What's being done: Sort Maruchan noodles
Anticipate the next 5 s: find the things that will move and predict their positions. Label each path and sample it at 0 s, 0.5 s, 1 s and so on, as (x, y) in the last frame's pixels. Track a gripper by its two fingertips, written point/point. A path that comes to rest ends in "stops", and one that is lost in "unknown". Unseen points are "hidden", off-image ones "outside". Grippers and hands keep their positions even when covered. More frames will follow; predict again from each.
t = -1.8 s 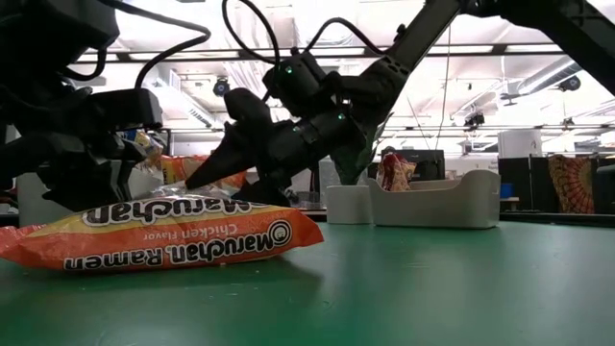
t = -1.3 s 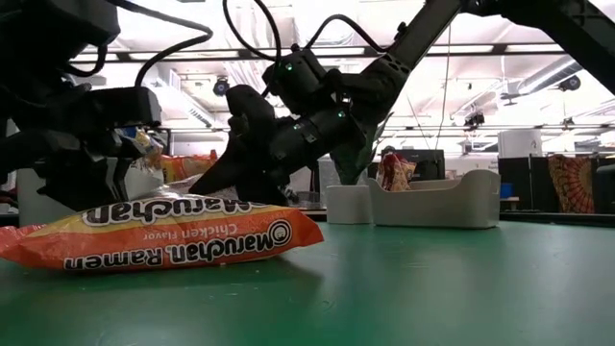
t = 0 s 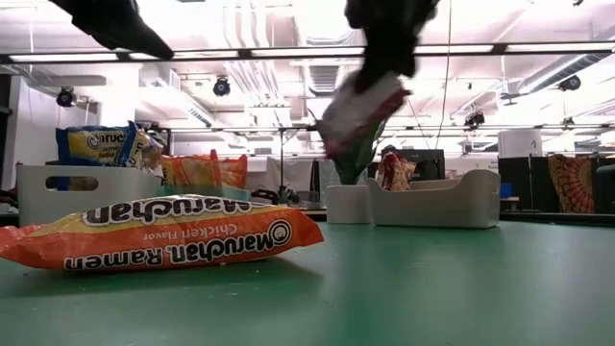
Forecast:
red ramen packet: (361, 114) (417, 141) (461, 165) (453, 179) (443, 184) (434, 190) (434, 190) (434, 195) (432, 196) stops
robot's right gripper: (354, 94)/(355, 95) (445, 114)/(446, 113) (454, 152)/(454, 150) (444, 170)/(446, 163) (420, 157)/(426, 148) (412, 125)/(414, 124) (393, 139)/(393, 139) (414, 182)/(414, 182) (410, 195)/(410, 195) (416, 186)/(416, 186) (412, 177)/(412, 177)

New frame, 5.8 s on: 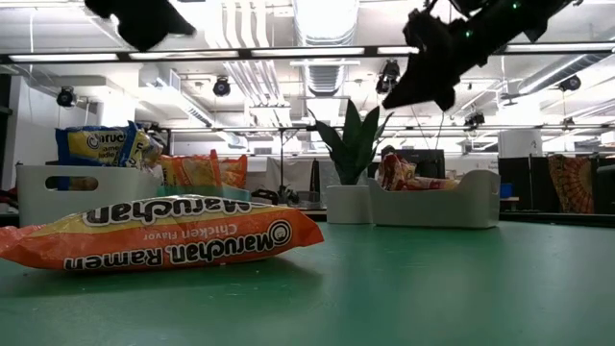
orange chicken ramen packet: (161, 234) (161, 234) (161, 234) (161, 234) (162, 233) (166, 231) (177, 224) (187, 213) (205, 188) (235, 108) (220, 107)
robot's left gripper: (190, 29)/(190, 29) (191, 144)/(191, 144) (211, 164)/(207, 162) (210, 187)/(189, 159) (214, 220)/(198, 182) (209, 243)/(199, 208) (215, 246)/(201, 211) (211, 217)/(210, 215) (227, 147)/(227, 146) (236, 85)/(236, 85) (225, 92)/(224, 92)
robot's right gripper: (383, 106)/(383, 107) (375, 56)/(376, 56) stops

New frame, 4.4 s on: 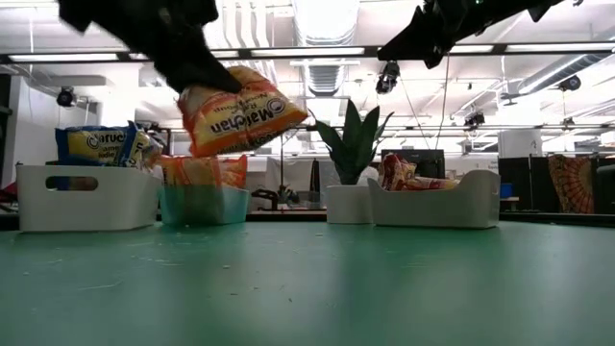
orange chicken ramen packet: (238, 111) (222, 95) (213, 154) (209, 170) (204, 169) (202, 180) stops
robot's left gripper: (238, 91)/(238, 90) (227, 81)/(227, 82) (220, 134)/(220, 134) (213, 157)/(213, 157) (210, 150)/(210, 150) (212, 169)/(211, 169) (208, 166)/(206, 166) (205, 146)/(200, 148) (201, 130)/(200, 131) (197, 167)/(197, 167) (196, 149)/(196, 149)
robot's right gripper: (376, 56)/(376, 56) (376, 56)/(376, 56) (375, 53)/(375, 53) (372, 43)/(372, 43) stops

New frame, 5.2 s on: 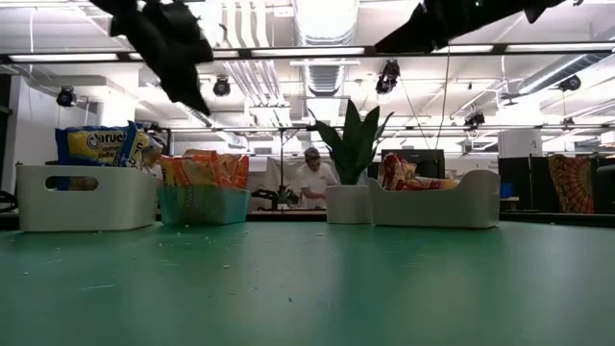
robot's left gripper: (207, 120)/(207, 120) (198, 82)/(198, 82) (192, 76)/(192, 76) (180, 27)/(180, 27) (130, 16)/(130, 16) (120, 34)/(120, 34) (127, 45)/(127, 45) stops
robot's right gripper: (373, 49)/(373, 49) (385, 50)/(385, 51) (422, 67)/(422, 67) (449, 63)/(449, 63) (461, 56)/(461, 56) (485, 43)/(485, 43) (479, 80)/(479, 80) (474, 87)/(474, 87) stops

